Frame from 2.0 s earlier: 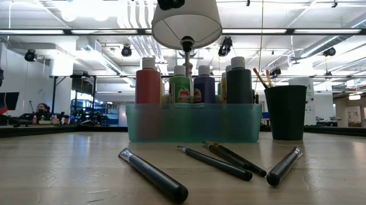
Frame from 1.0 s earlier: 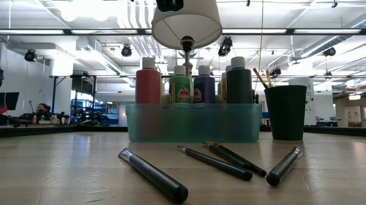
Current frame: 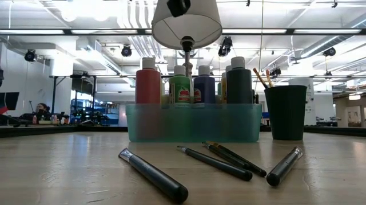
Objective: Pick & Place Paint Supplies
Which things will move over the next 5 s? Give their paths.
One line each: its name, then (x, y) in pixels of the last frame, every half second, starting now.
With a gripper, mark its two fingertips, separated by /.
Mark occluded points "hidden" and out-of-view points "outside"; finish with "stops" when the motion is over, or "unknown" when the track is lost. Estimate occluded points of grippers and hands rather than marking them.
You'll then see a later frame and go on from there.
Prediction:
thin black paintbrush: hidden hidden hidden hidden hidden hidden hidden (265, 2) (275, 13) (286, 46) (289, 71)
robot's right gripper: outside outside outside outside outside outside outside outside outside (279, 13)/(279, 13) (283, 38)/(283, 38)

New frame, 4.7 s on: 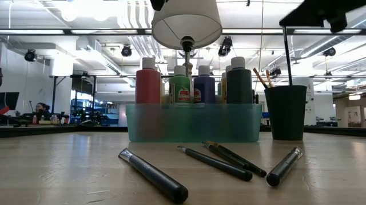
thin black paintbrush: (288, 63) (290, 76) (292, 90) (293, 104) (281, 105) stops
robot's right gripper: (280, 23)/(280, 23) (284, 44)/(284, 44) (285, 59)/(285, 59) (285, 69)/(286, 69) (278, 59)/(282, 61) outside outside outside outside/(269, 3) (258, 57)/(287, 57) (256, 105)/(300, 107)

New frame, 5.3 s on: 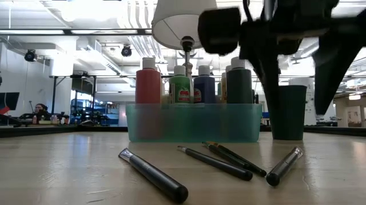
black brush with silver ferrule: (285, 166) (285, 166) (292, 167) (324, 171) (342, 168) (333, 120) (317, 75) (303, 49) (289, 23) (283, 27) (277, 38)
robot's right gripper: (273, 115)/(311, 117) (271, 153)/(306, 157) (280, 160)/(308, 163) (292, 165)/(306, 167) (299, 166)/(300, 167) (303, 124)/(303, 124) (300, 57)/(301, 57) (280, 28)/(280, 28) (275, 12)/(275, 12) (273, 10)/(273, 10) (266, 18)/(266, 18)

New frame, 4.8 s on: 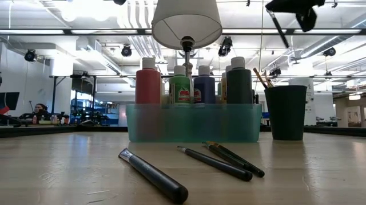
black brush with silver ferrule: (278, 29) (274, 52) (273, 61) (273, 70) (274, 83) (276, 95) (277, 103) (278, 106) stops
robot's right gripper: (266, 9)/(266, 9) (265, 30)/(265, 30) (265, 39)/(265, 39) (263, 46)/(263, 46) (264, 67)/(264, 67) (268, 79)/(268, 80) (265, 69)/(266, 73) (257, 15)/(257, 24) outside outside outside

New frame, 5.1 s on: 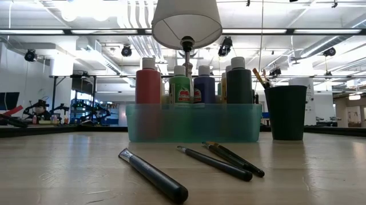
thick black brush with wide silver ferrule: (154, 175) (154, 175) (154, 175) (156, 175) (160, 174) (164, 174) (185, 166) (173, 74) hidden hidden hidden
robot's left gripper: outside (128, 20)/(106, 12) (128, 101)/(107, 99) (131, 129)/(111, 130) (129, 143)/(108, 145) (124, 144)/(112, 145) (118, 145)/(117, 145) (132, 68)/(132, 68) outside outside outside

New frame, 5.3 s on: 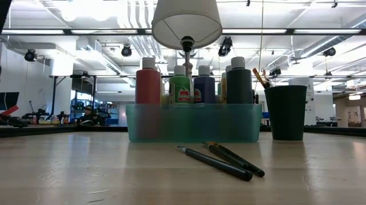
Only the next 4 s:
thick black brush with wide silver ferrule: hidden hidden hidden hidden hidden (273, 25) (278, 50) (283, 72) (285, 83)
robot's right gripper: outside outside outside outside outside (256, 12)/(256, 13) (261, 39)/(261, 39) (266, 58)/(267, 58) (268, 69)/(268, 69)

